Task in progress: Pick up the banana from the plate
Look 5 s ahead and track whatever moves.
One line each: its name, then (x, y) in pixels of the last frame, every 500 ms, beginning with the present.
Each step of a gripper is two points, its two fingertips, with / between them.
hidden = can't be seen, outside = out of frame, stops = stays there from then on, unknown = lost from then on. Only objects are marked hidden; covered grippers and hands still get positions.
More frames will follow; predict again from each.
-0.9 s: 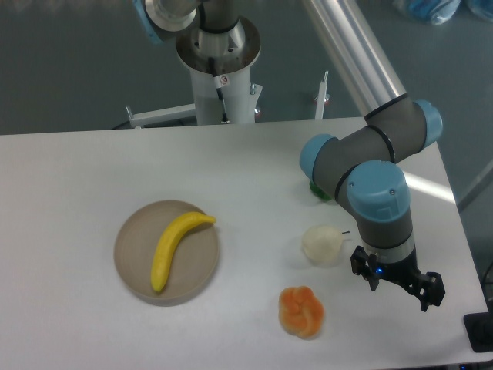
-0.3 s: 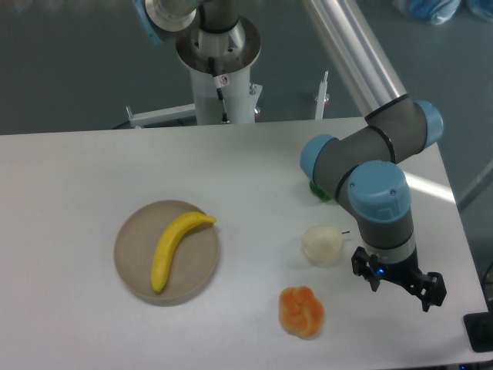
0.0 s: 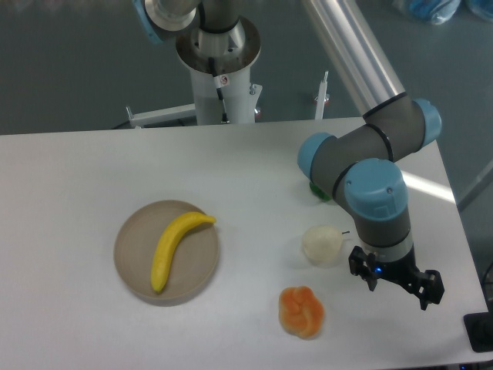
yellow banana: (173, 244) (173, 244) (173, 244) (173, 244) (173, 244) (173, 244) (173, 244) (173, 244) (173, 244) (192, 241) (251, 231)
gripper: (425, 305)/(377, 287) (394, 290)/(342, 287) (298, 251)/(251, 244) (221, 245)/(179, 236) (200, 242)/(162, 231) (188, 240)/(151, 227) (186, 244)/(151, 231) (179, 246)/(156, 237) (174, 244)/(163, 240) (182, 243)/(173, 239) (253, 232)/(243, 229)

